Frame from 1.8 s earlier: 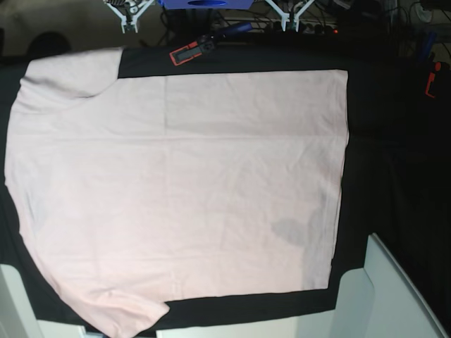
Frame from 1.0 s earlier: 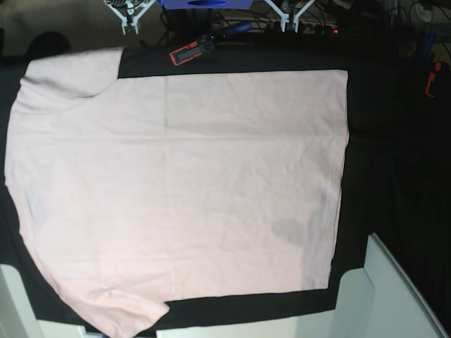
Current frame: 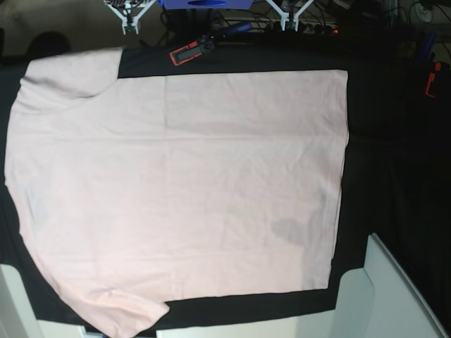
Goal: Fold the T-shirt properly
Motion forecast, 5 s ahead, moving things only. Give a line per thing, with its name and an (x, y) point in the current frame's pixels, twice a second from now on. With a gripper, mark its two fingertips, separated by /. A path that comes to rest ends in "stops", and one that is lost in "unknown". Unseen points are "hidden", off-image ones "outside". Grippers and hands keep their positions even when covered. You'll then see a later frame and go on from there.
robot's left gripper: outside outside outside (327, 21)/(327, 20) (336, 50)/(335, 50) (374, 93)/(369, 93) (387, 118)/(382, 119) (377, 110)/(372, 110) (376, 109)/(370, 109) (376, 107)/(371, 107) (378, 101)/(367, 100)
robot's right gripper: outside outside outside outside (31, 51)/(31, 51) (10, 95)/outside (21, 82)/(3, 73) (22, 86)/(9, 73) (25, 84)/(14, 69) (37, 96)/(28, 84) (40, 86)/(39, 85)

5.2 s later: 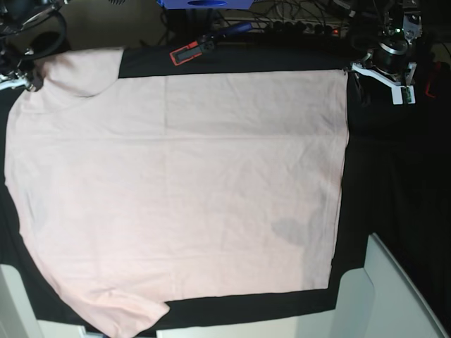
pale pink T-shirt: (171, 183) (171, 183) (171, 183) (171, 183) (171, 184) (170, 186) (168, 190) (165, 201) (164, 211) (169, 208) (172, 203)
robot's left gripper: (380, 95)/(359, 97) (363, 70)/(344, 71) (355, 76)/(335, 79) (334, 82)/(316, 82) (324, 80)/(323, 80) (341, 94)/(340, 94) (342, 104)/(341, 104) (337, 135)/(336, 135) (338, 156)/(337, 156) (351, 134)/(350, 134) (354, 124)/(353, 124)
robot's right gripper: (40, 86)/(39, 85) (40, 86)/(39, 85) (45, 89)/(44, 89) (45, 89)/(44, 89) (44, 88)/(44, 87) (23, 91)/(23, 91) (19, 118)/(18, 118) (9, 143)/(9, 143) (8, 167)/(7, 166) (14, 138)/(13, 138) (2, 135)/(1, 135)

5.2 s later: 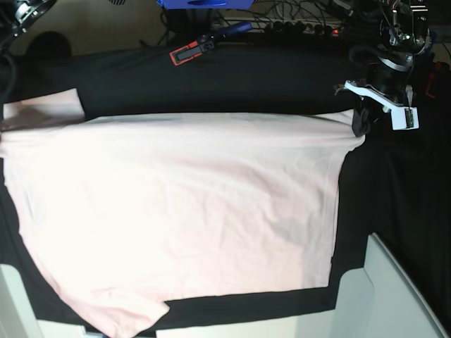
pale pink T-shirt: (171, 204) (173, 197) (173, 204) (173, 209) (171, 213) (170, 215) stops
robot's left gripper: (354, 126)/(353, 126) (365, 117)/(364, 117) (369, 125)/(368, 125) (361, 156)/(360, 156) (356, 163)/(355, 164) (350, 167)/(349, 167) (348, 170)/(335, 173) (382, 167)/(365, 171) (370, 113)/(368, 114) stops
robot's right gripper: outside (7, 120)/(7, 120) (17, 132)/(16, 132) (19, 156)/(18, 156) (26, 181)/(26, 181) (40, 189)/(39, 189) (41, 209)/(27, 198) (17, 176)/(2, 165) (29, 142)/(17, 129) (28, 144)/(17, 130) (34, 134)/(31, 131)

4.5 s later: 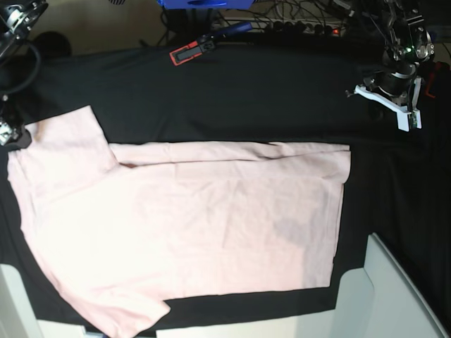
robot's left gripper: (369, 110)/(367, 110) (370, 110)/(368, 110) (369, 110)/(367, 110) (368, 106)/(366, 107) (369, 107)/(367, 107) (369, 106)/(367, 107) (371, 99)/(369, 99) stops
robot's right gripper: (28, 144)/(17, 130) (34, 134)/(31, 131) (34, 141)/(34, 141) (58, 173)/(58, 173) (71, 210)/(70, 210) (72, 248)/(72, 248) (69, 257)/(68, 257) (95, 260)/(83, 253) (81, 204)/(71, 196) (100, 197)/(90, 189) (106, 208)/(99, 201)

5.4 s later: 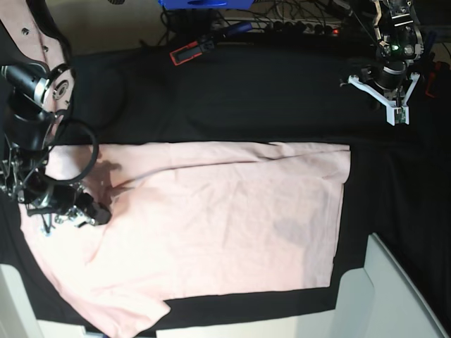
robot's left gripper: (370, 99)/(368, 100) (370, 99)/(368, 99) (371, 106)/(369, 106) (371, 106)/(369, 106) (376, 104)/(374, 105) (378, 107)/(375, 107) (373, 112)/(371, 112) (379, 115)/(372, 118) (384, 149)/(364, 160) (350, 158)/(329, 168) (339, 153)/(319, 163)
robot's right gripper: (109, 217)/(108, 217) (124, 232)/(115, 223) (107, 240)/(94, 232) (29, 187)/(20, 168) (28, 173)/(23, 152) (33, 180)/(28, 159) (37, 169)/(37, 168) (48, 169)/(47, 169) (50, 167)/(49, 166) stops

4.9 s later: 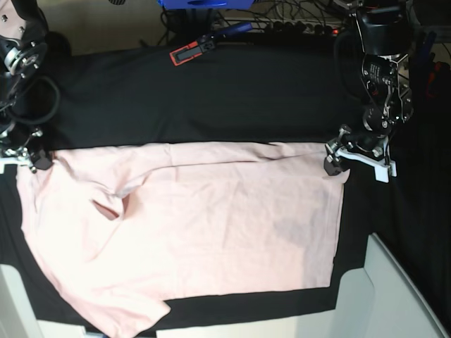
pale pink T-shirt: (173, 224) (173, 224) (173, 221) (173, 218) (172, 210) (169, 194) (166, 179) (169, 169) (173, 161) stops
robot's left gripper: (342, 152)/(322, 163) (327, 150)/(322, 152) (326, 142)/(324, 143) (328, 133)/(326, 134) (327, 128)/(325, 129) (326, 111)/(324, 111) (326, 96)/(324, 97) (331, 84)/(329, 84) (341, 78)/(339, 78) (346, 77)/(339, 78) (376, 86)/(348, 95)
robot's right gripper: (50, 166)/(49, 166) (50, 166)/(49, 166) (48, 165)/(47, 164) (40, 157)/(40, 156) (33, 145)/(32, 144) (23, 128)/(22, 127) (18, 103)/(18, 103) (21, 96)/(21, 96) (25, 87)/(24, 86) (30, 89)/(24, 81) (26, 90)/(16, 76)

